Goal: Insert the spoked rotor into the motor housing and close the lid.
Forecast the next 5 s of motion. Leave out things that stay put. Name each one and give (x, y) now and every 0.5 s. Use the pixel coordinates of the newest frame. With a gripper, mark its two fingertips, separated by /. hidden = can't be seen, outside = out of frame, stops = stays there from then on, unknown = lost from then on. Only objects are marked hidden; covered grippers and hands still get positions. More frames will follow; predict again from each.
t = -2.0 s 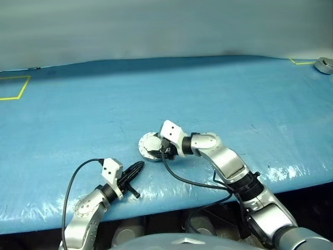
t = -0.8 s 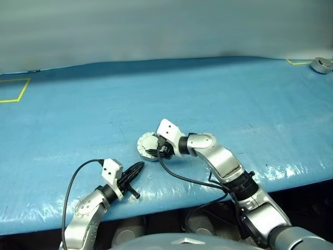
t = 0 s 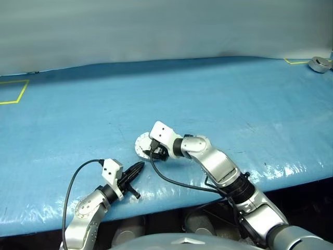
right gripper: (143, 152)/(151, 135) (143, 150)/(151, 135) (143, 149)/(152, 134) (146, 146)/(155, 131) (145, 143)/(153, 129) (144, 144)/(153, 130) (140, 148)/(151, 134) stops

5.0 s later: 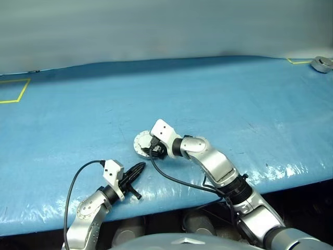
left gripper: (144, 162)/(146, 164) (144, 162)/(146, 164) (144, 162)/(146, 164) (145, 162)/(146, 164) (145, 163)/(146, 165) (145, 163)/(146, 165) (145, 163)/(146, 165) (145, 162)/(147, 164) (138, 164)/(140, 166) (137, 141)/(138, 143) (134, 144)/(136, 145)

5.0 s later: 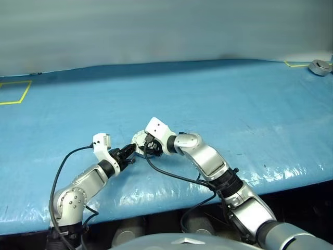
round silver motor lid: (145, 142) (146, 142) (149, 141) (149, 140) (149, 141) (148, 140) (148, 141) (149, 135) (139, 121) (132, 124) (126, 124)
round silver motor housing: (145, 146) (146, 145) (149, 145) (150, 144) (149, 144) (148, 144) (148, 144) (150, 139) (140, 126) (133, 129) (127, 128)
left gripper: (134, 144)/(136, 145) (137, 143)/(138, 144) (139, 142)/(141, 143) (139, 141)/(140, 143) (138, 141)/(140, 142) (137, 141)/(138, 143) (136, 139)/(138, 141) (130, 129)/(129, 136) (131, 123)/(131, 136) (129, 119)/(129, 134) (125, 118)/(125, 131)
right gripper: (139, 147)/(148, 132) (140, 146)/(149, 132) (148, 148)/(161, 134) (166, 142)/(169, 142) (158, 135)/(161, 139) (156, 138)/(158, 144) (156, 141)/(158, 148) (159, 137)/(160, 145) (150, 124)/(151, 132) (143, 127)/(145, 135) (148, 135)/(156, 135)

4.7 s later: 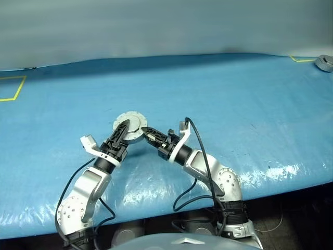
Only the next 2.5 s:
round silver motor lid: (130, 125) (124, 123) (118, 112) (118, 99) (120, 102) (121, 105)
round silver motor housing: (131, 129) (124, 127) (119, 115) (118, 102) (121, 105) (122, 108)
left gripper: (129, 120)/(129, 133) (122, 118)/(122, 130) (118, 107)/(118, 117) (118, 92)/(118, 103) (117, 106)/(121, 115) (110, 138)/(126, 142)
right gripper: (142, 128)/(143, 135) (153, 140)/(165, 134) (161, 148)/(179, 134) (162, 149)/(181, 136) (161, 150)/(180, 137) (160, 151)/(178, 140)

